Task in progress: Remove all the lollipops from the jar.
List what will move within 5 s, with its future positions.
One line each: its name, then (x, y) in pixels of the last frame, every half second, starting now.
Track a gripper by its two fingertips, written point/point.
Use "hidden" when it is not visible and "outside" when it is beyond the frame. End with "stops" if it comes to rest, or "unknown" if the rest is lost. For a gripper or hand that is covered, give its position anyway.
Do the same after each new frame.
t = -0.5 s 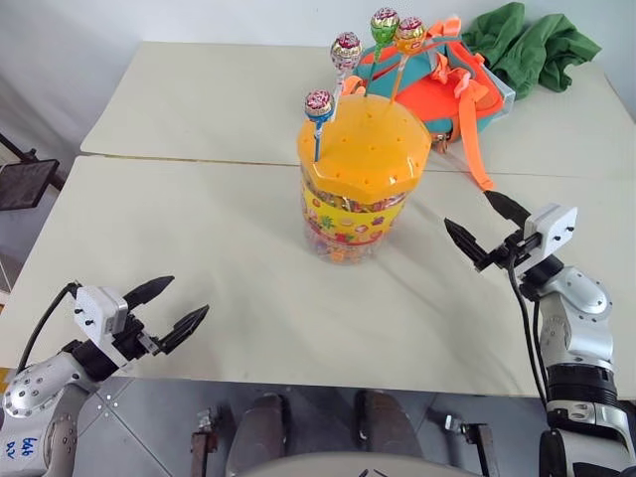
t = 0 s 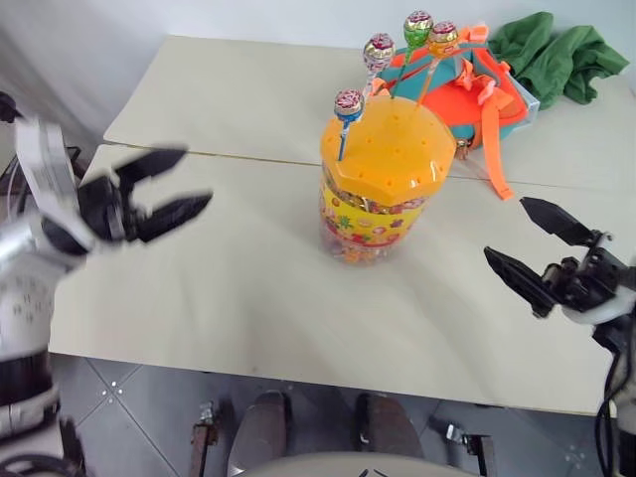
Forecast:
blue lollipop: (347, 117) (287, 101) (228, 85) (174, 208) (163, 287) (163, 288) (161, 288) hidden (160, 290) stops
pink lollipop with white stick: (376, 66) (361, 67) (347, 69) (342, 70) (358, 70) (364, 69) (344, 56) (304, 24) (218, 210) (200, 282) (196, 289)
green lollipop: (412, 43) (398, 44) (383, 44) (374, 41) (389, 41) (395, 41) (389, 40) (384, 41) (389, 41) (399, 41) (395, 38)
orange lollipop: (438, 53) (426, 52) (414, 50) (407, 50) (418, 51) (423, 51) (417, 50) (413, 50) (418, 50) (427, 50) (423, 48)
left gripper: (188, 150)/(213, 195) (194, 124)/(212, 153) (200, 99)/(212, 111) (182, 210)/(185, 213) (174, 240)/(179, 252) (237, 133)/(245, 159) (312, 61)/(319, 81) (300, 20)/(306, 26) (218, 216)/(223, 219) (194, 225)/(211, 246) (302, 76)/(323, 104)
right gripper: (484, 247)/(520, 199) (466, 274)/(498, 209) (447, 300)/(477, 220) (432, 327)/(444, 245) (453, 292)/(469, 221) (497, 231)/(533, 166) (506, 204)/(548, 143) (475, 224)/(514, 150) (435, 303)/(437, 227) (437, 289)/(446, 215) (529, 196)/(576, 145)

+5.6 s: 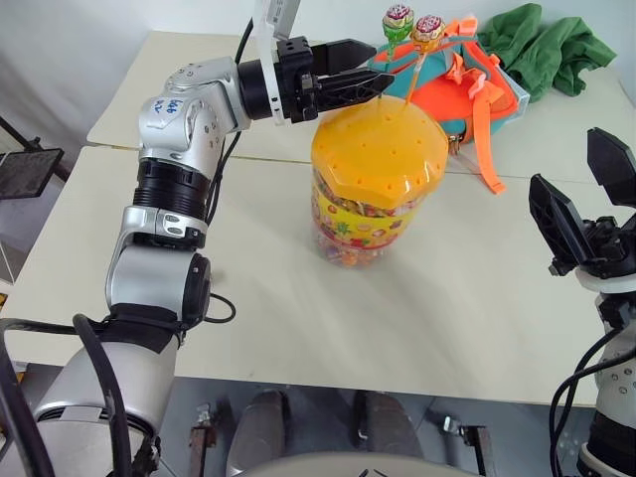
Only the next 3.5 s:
blue lollipop: hidden hidden (149, 295) (152, 291) (135, 296) (133, 297) (138, 295) (132, 298)
green lollipop: (395, 37) (333, 2) (148, 231) (161, 286) (153, 289) (150, 294) (154, 292) (148, 295)
orange lollipop: (424, 47) (410, 46) (406, 46) (413, 48) (397, 45) (396, 44) hidden (546, 264)
left gripper: (378, 49)/(396, 77) (324, 0)/(331, 0) (153, 234)/(158, 236) (163, 293)/(171, 298) (109, 141)/(115, 170) (138, 174)/(139, 207) (176, 182)/(173, 222) (240, 236)/(240, 282)
right gripper: (534, 175)/(589, 128) (491, 179)/(544, 114) (399, 316)/(396, 235) (406, 309)/(406, 235) (400, 134)/(433, 82) (361, 83)/(378, 65) (455, 0)/(462, 0) (544, 273)/(550, 268)

